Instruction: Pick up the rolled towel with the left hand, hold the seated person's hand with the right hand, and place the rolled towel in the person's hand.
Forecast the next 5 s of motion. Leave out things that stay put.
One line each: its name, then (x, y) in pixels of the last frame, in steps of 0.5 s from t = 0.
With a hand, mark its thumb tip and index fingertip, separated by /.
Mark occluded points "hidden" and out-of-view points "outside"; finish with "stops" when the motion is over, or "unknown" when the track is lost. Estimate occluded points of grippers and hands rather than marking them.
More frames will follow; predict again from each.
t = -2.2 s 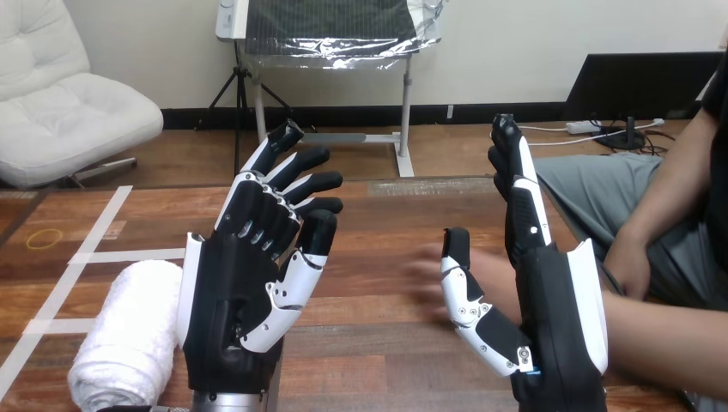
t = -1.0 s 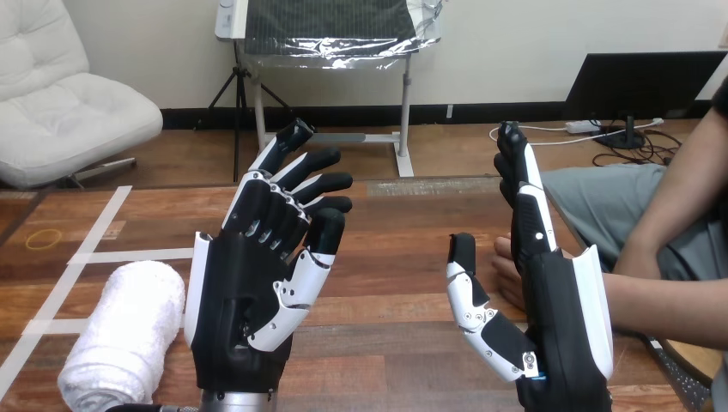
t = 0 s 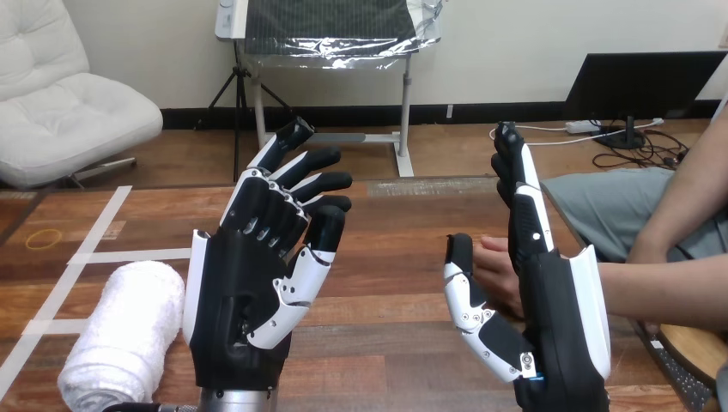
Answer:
rolled white towel: (124, 339) (124, 339) (124, 339) (124, 339) (124, 339) (124, 339) (126, 339) (132, 337) (134, 336) (137, 329) (141, 318)
left robot hand: (332, 211)/(306, 122) (337, 211)/(309, 122) (345, 211)/(313, 122) (340, 217)/(283, 121) (289, 217)/(199, 113) (222, 214)/(108, 115) (191, 238)/(77, 151) (173, 277)/(67, 206) (178, 325)/(79, 272) (187, 339)/(91, 301) (192, 330)/(98, 303)
right robot hand: (460, 237)/(506, 124) (454, 237)/(499, 125) (449, 238)/(493, 125) (449, 238)/(493, 126) (450, 236)/(493, 123) (451, 230)/(495, 116) (452, 226)/(497, 112) (454, 224)/(500, 110) (458, 220)/(505, 107) stops
person's right hand: (626, 282)/(637, 300) (622, 284)/(633, 301) (618, 285)/(629, 302) (610, 285)/(622, 302) (606, 285)/(619, 302) outside outside outside outside outside outside

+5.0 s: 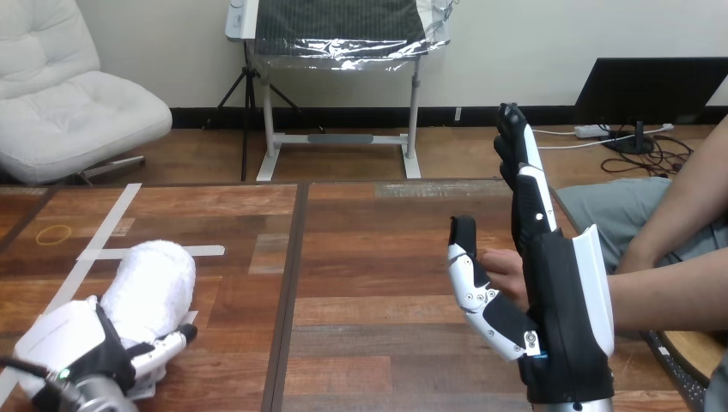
rolled white towel: (141, 318) (144, 309) (146, 305) (149, 304) (161, 301) (173, 298) (181, 297) (189, 296) (199, 289) (210, 281) (224, 254)
left robot hand: (192, 330)/(98, 303) (195, 319)/(101, 297) (198, 316)/(105, 294) (198, 320)/(110, 295) (195, 333)/(120, 294) (193, 346)/(130, 292) (202, 346)/(139, 294) (211, 346)/(148, 295) (225, 333)/(156, 296) (240, 317)/(164, 298) (257, 294)/(180, 285)
right robot hand: (463, 219)/(510, 106) (468, 218)/(514, 107) (469, 218)/(513, 109) (475, 217)/(519, 109) stops

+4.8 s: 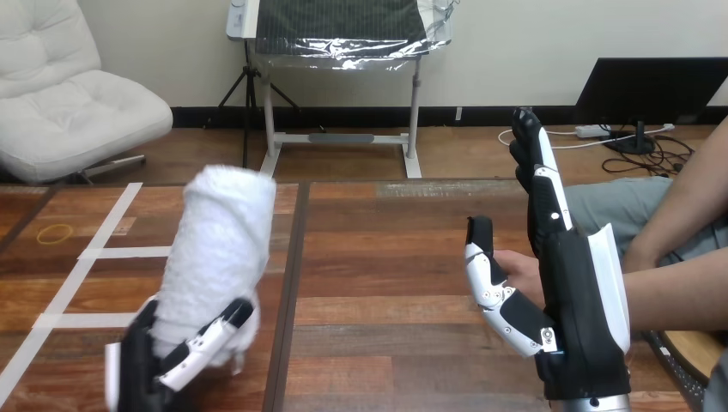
rolled white towel: (216, 266) (239, 233) (257, 194) (265, 161) (275, 161) (286, 160) (295, 159) (299, 160) stops
left robot hand: (248, 304)/(171, 294) (270, 278)/(195, 266) (287, 250)/(209, 232) (295, 228)/(211, 204) (304, 230)/(220, 200) (313, 232)/(229, 197) (322, 234)/(237, 193) (324, 235)/(239, 194) stops
right robot hand: (480, 219)/(522, 109) (482, 219)/(523, 110) (486, 219)/(524, 112) (496, 225)/(525, 120) (523, 256)/(538, 152) (550, 288)/(551, 183) (577, 315)/(566, 211) (595, 326)/(579, 225) (606, 342)/(584, 243) (614, 351)/(587, 254) (619, 351)/(587, 256)

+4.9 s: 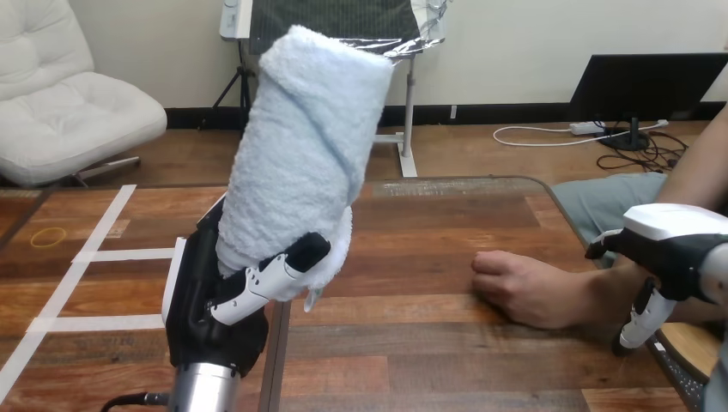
rolled white towel: (301, 163) (306, 169) (311, 175) (314, 181) (311, 184) (302, 189) (300, 195) (308, 204) (321, 217) (334, 233) (352, 246)
left robot hand: (325, 239)/(241, 196) (330, 244)/(246, 196) (333, 249)/(251, 199) (335, 256)/(254, 201) (331, 258)/(251, 205) (324, 262)/(245, 211) (322, 266)/(244, 216) (327, 272)/(253, 220) (336, 278)/(268, 229) (345, 285)/(283, 241) (361, 292)/(303, 249)
right robot hand: (618, 351)/(587, 255) (623, 355)/(589, 262) (630, 361)/(595, 269) (635, 360)/(603, 270) (635, 356)/(609, 270) (633, 351)/(612, 271) (632, 345)/(612, 271) (627, 343)/(609, 270) (619, 343)/(607, 268) (612, 342)/(607, 265) (605, 333)/(606, 253)
person's left hand: (478, 254)/(472, 265) (479, 253)/(474, 264) (481, 252)/(475, 264) (482, 252)/(476, 264) (482, 252)/(477, 263) (483, 252)/(477, 263) (485, 251)/(479, 263) (485, 252)/(479, 264) (483, 249)/(472, 264) (480, 243)/(463, 261) (473, 228)/(446, 257)

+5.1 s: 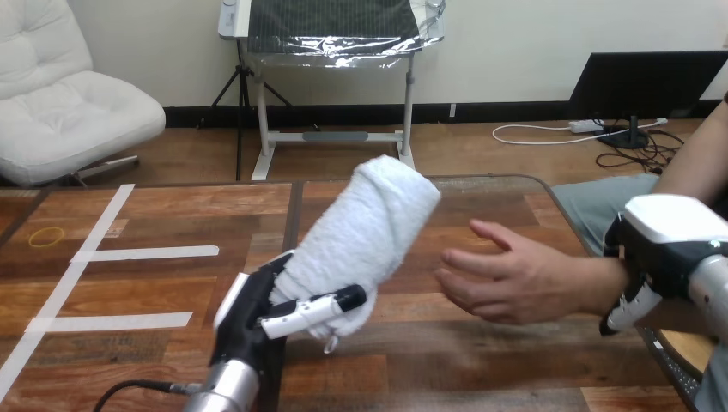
rolled white towel: (356, 248) (379, 253) (409, 253) (423, 245) (429, 236) (430, 234) (430, 233) (430, 233) (430, 233) (433, 232) (442, 229)
left robot hand: (364, 294)/(307, 250) (386, 295)/(332, 253) (415, 296)/(362, 250) (427, 289)/(373, 241) (432, 282)/(380, 232) (433, 281)/(381, 232) (433, 281)/(381, 232) (434, 282)/(382, 233) (435, 281)/(382, 232) (436, 282)/(384, 232) (442, 282)/(392, 232)
right robot hand: (604, 331)/(605, 250) (595, 316)/(599, 236) (588, 311)/(595, 231) (587, 307)/(595, 227) (587, 303)/(595, 222) (587, 303)/(596, 221) (587, 303)/(596, 221) (588, 303)/(597, 221) (588, 300)/(598, 218) (590, 297)/(597, 214) (592, 298)/(590, 208)
person's left hand: (471, 224)/(442, 256) (457, 219)/(436, 241) (460, 221)/(428, 233) (468, 216)/(430, 220) (473, 209)/(431, 209) (474, 208)/(432, 208) (474, 207)/(431, 207) (475, 207)/(433, 207) (475, 205)/(433, 206) (478, 202)/(435, 206) (485, 197)/(441, 203)

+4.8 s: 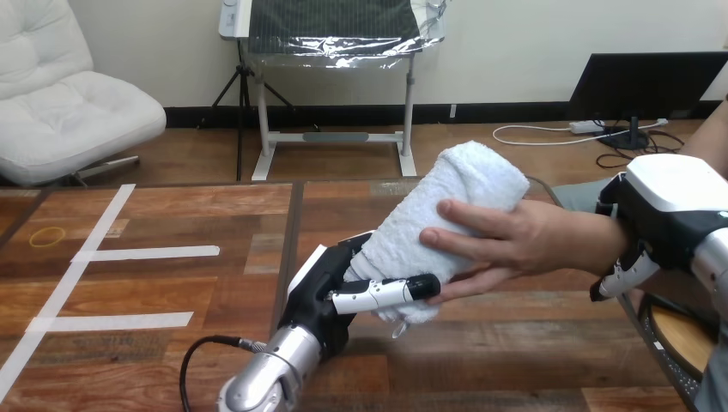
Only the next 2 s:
rolled white towel: (437, 231) (450, 225) (464, 219) (480, 212) (491, 201)
left robot hand: (439, 285)/(387, 231) (446, 278)/(400, 232) (453, 271)/(413, 233) (452, 263)/(425, 217) (433, 248)/(421, 201)
right robot hand: (594, 296)/(596, 212) (589, 301)/(581, 201) (584, 306)/(565, 191) (574, 307)/(560, 184) (576, 308)/(568, 181)
person's left hand: (481, 200)/(438, 207) (491, 191)/(446, 196) (500, 182)/(454, 184) (510, 176)/(463, 190) (521, 168)/(469, 182)

